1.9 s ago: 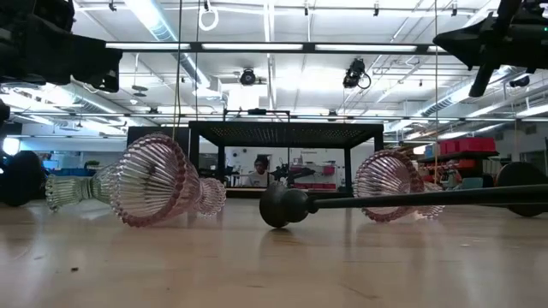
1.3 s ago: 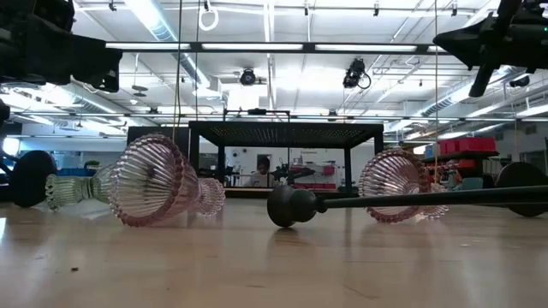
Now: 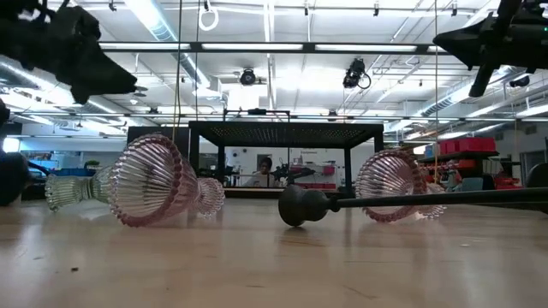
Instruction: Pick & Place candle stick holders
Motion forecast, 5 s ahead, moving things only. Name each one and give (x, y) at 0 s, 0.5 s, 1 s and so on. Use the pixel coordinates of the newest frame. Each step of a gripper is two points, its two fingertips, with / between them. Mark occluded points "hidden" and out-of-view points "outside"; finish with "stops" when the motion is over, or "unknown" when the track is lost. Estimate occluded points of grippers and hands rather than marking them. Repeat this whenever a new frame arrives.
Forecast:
black metal candlestick holder: (68, 184) (70, 184) (77, 184) (81, 184) (77, 181) (73, 167) (124, 96) (192, 43) (233, 40) (259, 56) (254, 67)
robot's left gripper: (136, 92)/(137, 85) (106, 128)/(111, 126) (84, 164)/(91, 164) (95, 184)/(103, 184) (91, 200)/(97, 201) (84, 180)/(84, 180) (139, 101)/(139, 101) (215, 27)/(215, 27) (257, 31)/(257, 31) (272, 55)/(272, 55) (287, 76)/(287, 76)

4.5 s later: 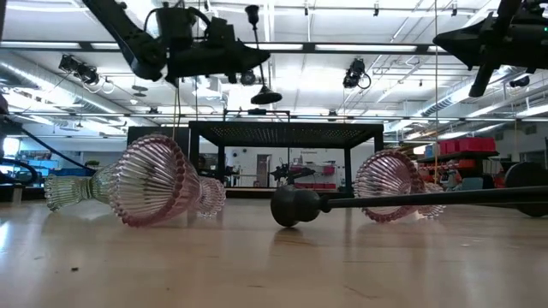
black metal candlestick holder: (259, 56) (254, 67) (249, 79) (239, 89) stops
robot's left gripper: (272, 55)/(272, 55) (287, 76)/(287, 76) (262, 87)/(262, 87) (247, 96)/(247, 96) (250, 92)/(250, 92) (250, 99)/(251, 98) (249, 102)/(251, 99) (247, 98)/(252, 91) (238, 85)/(241, 77) (219, 64)/(221, 52) (224, 38)/(216, 14)

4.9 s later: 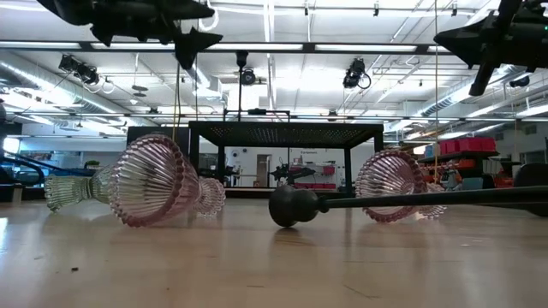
black metal candlestick holder: (481, 192) (479, 192) (481, 192) (482, 192) (484, 192) (482, 192) (481, 192) (470, 173) (445, 123) (409, 45) (358, 43)
robot's left gripper: (223, 38)/(216, 15) (225, 38)/(218, 14) (225, 32)/(217, 7) (224, 28)/(216, 2) (221, 28)/(211, 3) (220, 30)/(211, 4) (219, 32)/(209, 7) (219, 34)/(210, 10) stops
robot's right gripper: (434, 36)/(434, 37) (441, 16)/(440, 17) (426, 41)/(425, 46) (475, 103)/(480, 109) (476, 160)/(487, 163) (455, 189)/(470, 192) (452, 206)/(464, 206) (450, 207)/(451, 207) (423, 151)/(423, 151) (385, 32)/(385, 32) (347, 23)/(347, 23)

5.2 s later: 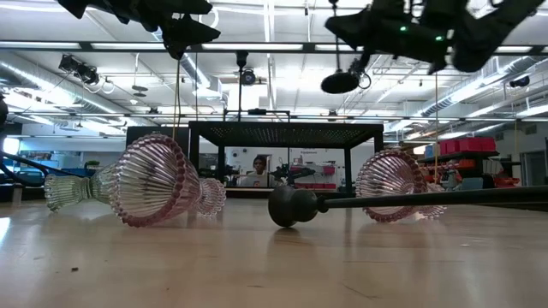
black metal candlestick holder: (337, 42) (306, 62) (294, 73) (291, 81) (288, 89) (286, 93) (287, 91) stops
robot's right gripper: (324, 22)/(324, 22) (297, 44)/(297, 44) (285, 54)/(285, 54) (275, 71)/(275, 71) (276, 82)/(276, 82) (273, 86)/(274, 87) (271, 85)/(271, 90) (280, 72)/(276, 81) (291, 80)/(286, 90) (314, 80)/(305, 95) (351, 11)/(333, 31)

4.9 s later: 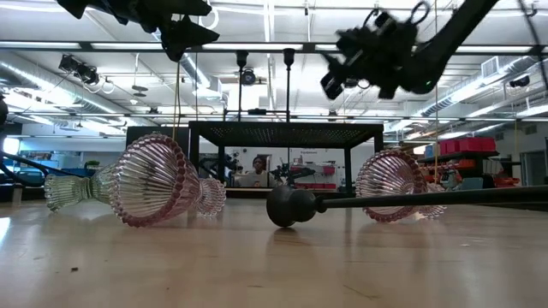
black metal candlestick holder: (422, 200) (422, 200) (422, 200) (422, 200) (422, 200) (422, 200) (422, 200) (413, 202) (401, 124) (381, 20) (368, 17)
pink ribbed glass candle holder: (400, 186) (400, 186) (400, 186) (400, 186) (400, 186) (395, 186) (380, 186) (372, 186) (374, 186) (385, 186) (402, 186)
robot's right gripper: (338, 29)/(322, 47) outside/(356, 5) (413, 8)/(411, 47) outside/(518, 60) (448, 116)/(445, 172) (378, 180)/(390, 214) (363, 205)/(377, 240) (369, 229)/(370, 232) (346, 132)/(347, 133) (298, 2)/(298, 2) (324, 4)/(324, 4)

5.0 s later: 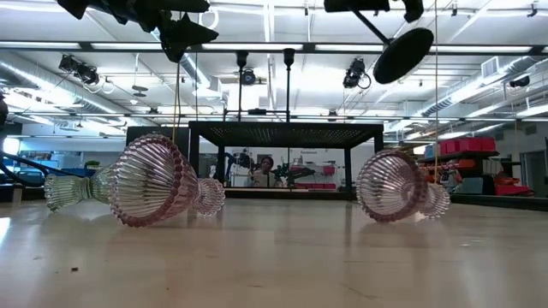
black metal candlestick holder: (368, 17) (398, 9) (387, 23) (358, 47) (338, 69) (329, 83) (326, 89) stops
pink ribbed glass candle holder: (402, 186) (420, 187) (425, 187) (417, 187) (402, 186) (389, 186) (381, 186) (376, 186) (382, 186) (390, 186) (397, 186)
robot's right gripper: (324, 4)/(324, 4) outside outside (333, 31)/(333, 31) (323, 57)/(324, 57) (319, 70)/(319, 70) (318, 83)/(318, 83) (311, 86)/(311, 86) (308, 92)/(309, 95) (308, 89)/(308, 93) (310, 75)/(311, 83)

